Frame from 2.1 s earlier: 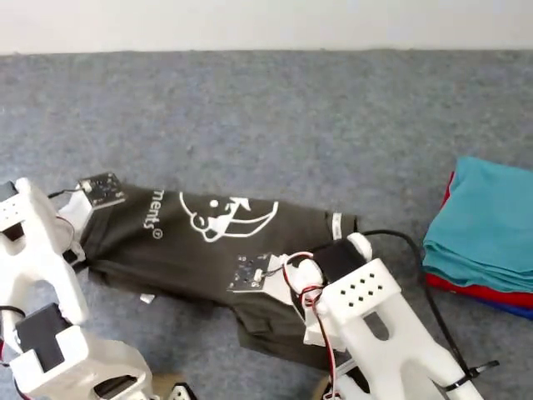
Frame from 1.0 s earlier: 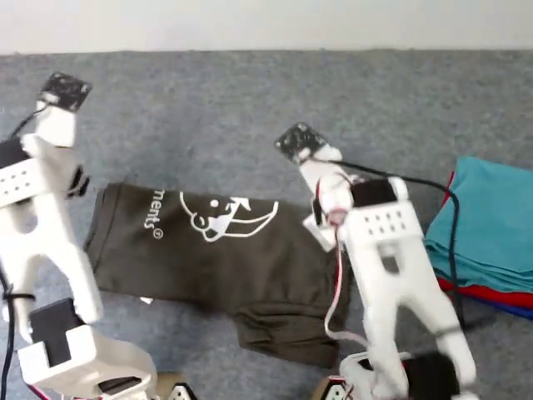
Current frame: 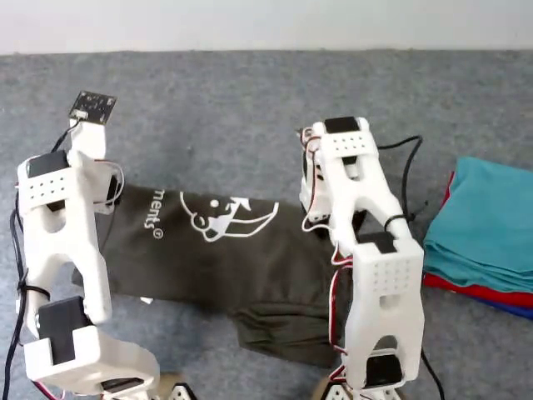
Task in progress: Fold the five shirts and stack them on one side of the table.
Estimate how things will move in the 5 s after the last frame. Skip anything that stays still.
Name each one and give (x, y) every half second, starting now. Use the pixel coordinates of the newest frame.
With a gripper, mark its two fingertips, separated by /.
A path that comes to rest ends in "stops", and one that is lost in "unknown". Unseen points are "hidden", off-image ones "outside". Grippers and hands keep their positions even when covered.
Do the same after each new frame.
dark olive printed T-shirt: (230, 262) (232, 255) (234, 251) stops
left gripper: (105, 213)/(119, 199) (108, 213)/(121, 202) (106, 209)/(119, 195) (107, 204)/(122, 187) (108, 204)/(121, 196) (78, 167)/(92, 154) (133, 152)/(152, 142) (233, 229)/(246, 234) (293, 280)/(302, 295) (293, 290)/(302, 306) (294, 300)/(302, 317)
right gripper: (326, 233)/(335, 225) (321, 206)/(328, 201) (325, 191)/(333, 184) (336, 195)/(348, 186) (346, 202)/(354, 195) (350, 180)/(362, 170) (401, 179)/(416, 169) (471, 231)/(487, 227) (514, 262)/(530, 263) (516, 264)/(531, 265) (518, 265)/(531, 267)

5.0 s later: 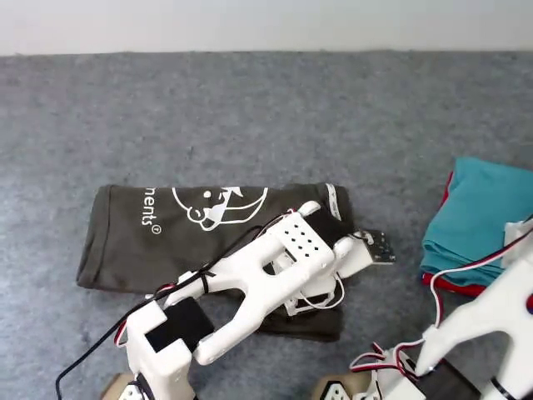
dark olive printed T-shirt: (230, 250) (230, 250) (230, 250) (224, 245) (217, 240) (214, 237) stops
left gripper: (294, 300)/(302, 317) (301, 321)/(308, 338) (296, 327)/(299, 333) (286, 300)/(290, 305) (277, 273)/(280, 277) (268, 256)/(272, 259) (259, 245)/(263, 249) (246, 251)/(250, 254) (244, 244)/(253, 251) (183, 222)/(200, 224) (94, 237)/(116, 229)

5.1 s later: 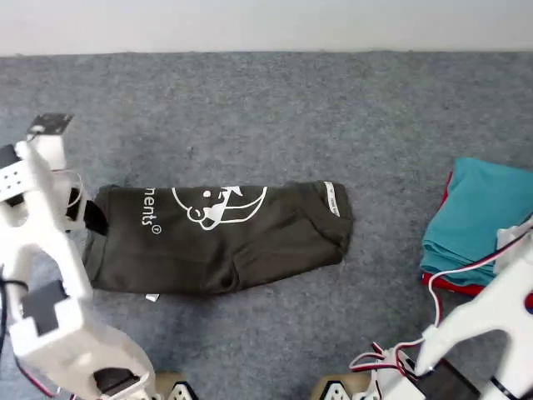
dark olive printed T-shirt: (212, 236) (212, 236) (202, 232) (223, 229) (264, 230) (269, 231) (271, 231) (276, 239) (277, 247) stops
left gripper: (83, 242)/(107, 233) (94, 250)/(120, 244) (89, 236)/(97, 234) (147, 203)/(153, 203) (255, 219)/(260, 222) (259, 221)/(264, 224) (256, 221)/(261, 225) (292, 252)/(297, 256) (298, 258)/(303, 264) (290, 267)/(298, 276) (274, 248)/(287, 257)
right gripper: (511, 270)/(527, 272) (511, 270)/(527, 272) (511, 270)/(527, 272) (511, 270)/(527, 272) (511, 270)/(527, 272) (511, 270)/(527, 272) (511, 270)/(527, 272) (511, 270)/(527, 272) (511, 270)/(527, 272) (511, 270)/(527, 272) (490, 261)/(507, 260)

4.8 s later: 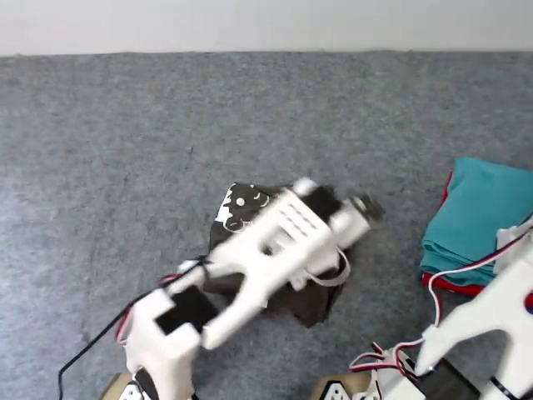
left gripper: (298, 270)/(308, 283) (225, 205)/(244, 206) (233, 205)/(249, 200) (206, 193)/(219, 189) (176, 175)/(191, 169) (117, 192)/(134, 183) (102, 198)/(120, 188) stops
right gripper: (511, 270)/(527, 272) (449, 242)/(466, 236) (389, 248)/(404, 235) (387, 250)/(402, 237) (347, 241)/(361, 228) (309, 238)/(323, 223) (308, 229)/(322, 214) (319, 234)/(329, 224) (310, 227)/(320, 216) (298, 225)/(310, 212) (321, 220)/(333, 210)

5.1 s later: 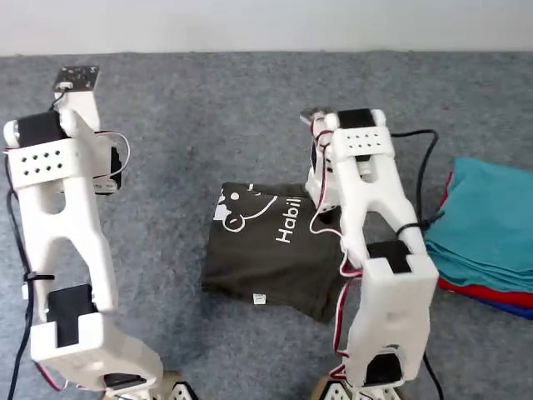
dark olive printed T-shirt: (280, 248) (280, 242) (281, 234) (281, 235) (279, 234) (277, 233) (277, 233) (277, 233) (279, 234) (283, 235) (303, 222)
left gripper: (102, 198)/(119, 188) (102, 198)/(119, 188) (102, 198)/(119, 188) (102, 198)/(119, 188) (92, 200)/(109, 189) (87, 201)/(103, 190) stops
right gripper: (327, 219)/(340, 210) (329, 198)/(336, 193) (332, 186)/(339, 181) (304, 176)/(315, 166) (254, 191)/(263, 181) (222, 197)/(231, 187) (237, 196)/(247, 184) (274, 211)/(293, 203) (294, 225)/(318, 221) (302, 234)/(316, 230) (330, 213)/(335, 207)

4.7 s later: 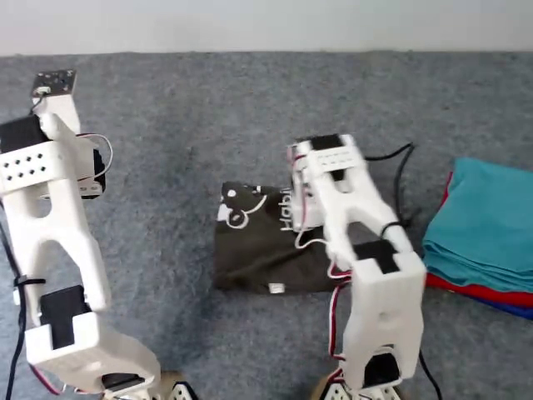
dark olive printed T-shirt: (285, 236) (315, 214) (323, 198) (323, 198) (323, 198) (327, 195) (332, 189) (363, 184) (475, 172) (498, 204) (502, 220)
right gripper: (306, 238)/(315, 233) (347, 197)/(349, 190) (354, 179)/(359, 164) (330, 180)/(351, 166) (313, 185)/(351, 192) (318, 190)/(346, 198) (335, 189)/(343, 193) (356, 177)/(365, 178) (456, 173)/(465, 176) (504, 204)/(512, 209) (523, 218)/(530, 223)

